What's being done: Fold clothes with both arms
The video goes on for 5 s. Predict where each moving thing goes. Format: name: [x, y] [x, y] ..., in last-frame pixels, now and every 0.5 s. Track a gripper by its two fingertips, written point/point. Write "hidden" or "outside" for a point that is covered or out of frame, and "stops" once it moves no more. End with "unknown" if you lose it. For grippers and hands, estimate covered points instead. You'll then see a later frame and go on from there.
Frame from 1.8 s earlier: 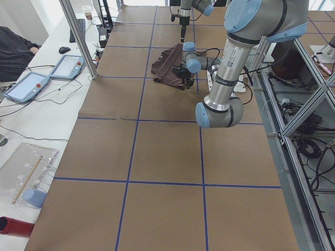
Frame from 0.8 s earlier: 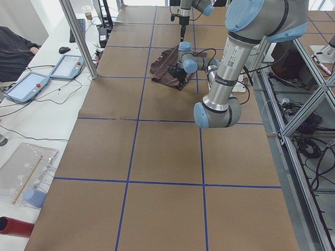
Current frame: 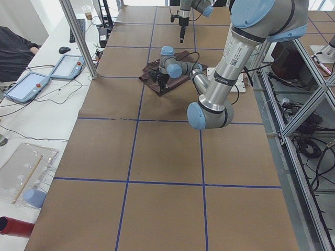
dark brown garment: [171, 73] [162, 75] [154, 77] stops
robot's left gripper: [151, 94]/[151, 94] [132, 92]/[132, 92] [123, 87]/[123, 87] [119, 87]/[119, 83] [123, 87]/[123, 77] [137, 84]/[137, 73] [145, 82]/[146, 71] [146, 84]/[147, 73] stops
robot's right gripper: [182, 43]/[182, 40] [181, 44]/[182, 40] [181, 45]/[182, 42] [179, 46]/[180, 42] [177, 51]/[178, 46] [175, 58]/[175, 52] [181, 69]/[179, 61] [185, 72]/[182, 65] [185, 71]/[183, 68] stops

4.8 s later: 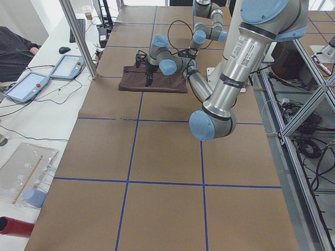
robot's right gripper: [185, 72]/[183, 69] [186, 73]/[183, 69] [184, 71]/[184, 71] [182, 66]/[182, 66] [185, 60]/[185, 60] [182, 55]/[181, 53] [176, 60]/[173, 53] [177, 63]/[174, 55] stops

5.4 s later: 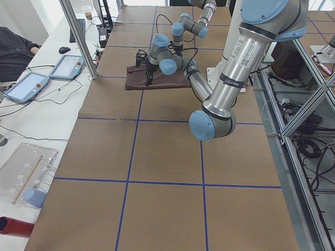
robot's right gripper: [180, 62]/[177, 54] [180, 62]/[177, 54] [178, 60]/[175, 52] [174, 54]/[171, 46] [171, 55]/[168, 48] [178, 61]/[174, 54] [180, 62]/[176, 55] [180, 61]/[177, 54] [179, 59]/[176, 52] [177, 56]/[174, 48] [169, 53]/[166, 46]

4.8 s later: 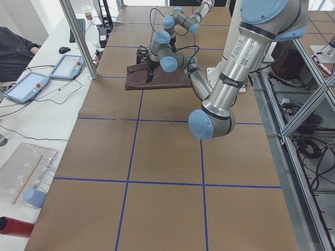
robot's right gripper: [173, 53]/[170, 46] [166, 57]/[163, 50] [166, 64]/[163, 56] [167, 64]/[164, 56] [166, 62]/[163, 55] [162, 57]/[159, 49] [155, 52]/[153, 44] [144, 60]/[143, 53] [136, 66]/[135, 58] [135, 72]/[134, 63] [134, 72]/[133, 65]

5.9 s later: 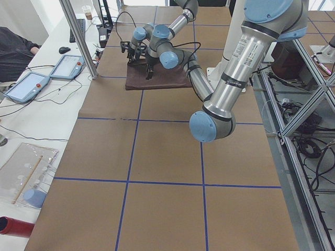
robot's left gripper: [147, 79]/[147, 67] [146, 76]/[147, 64] [154, 76]/[153, 64] [176, 81]/[171, 71] [185, 85]/[179, 77] [191, 87]/[185, 80] [193, 88]/[188, 82] [193, 88]/[189, 83] [191, 86]/[190, 84] [191, 83]/[191, 83] [190, 82]/[190, 82]
robot's right gripper: [129, 62]/[128, 57] [126, 52]/[125, 47] [131, 53]/[130, 49] [144, 48]/[144, 42] [153, 42]/[154, 37] [154, 41]/[156, 36] [154, 41]/[156, 36] [154, 41]/[156, 36] [154, 41]/[156, 36] [156, 41]/[158, 37] [168, 50]/[172, 45]

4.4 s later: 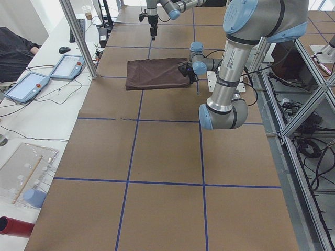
robot's left gripper: [191, 84]/[191, 83] [191, 82]/[191, 82] [190, 82]/[190, 82] [190, 82]/[190, 81] [190, 81]/[190, 81] [190, 81]/[190, 80] [190, 80]/[190, 80] [190, 80]/[190, 80] [190, 80]/[190, 79] [190, 79]/[190, 79] [197, 77]/[196, 76]
robot's right gripper: [154, 41]/[156, 36] [164, 47]/[167, 42] [178, 57]/[182, 51] [184, 61]/[188, 56] [184, 63]/[189, 58] [183, 63]/[188, 58] [183, 64]/[187, 58] [184, 63]/[186, 61] [184, 63]/[185, 62] [183, 63]/[183, 63] [186, 59]/[187, 59]

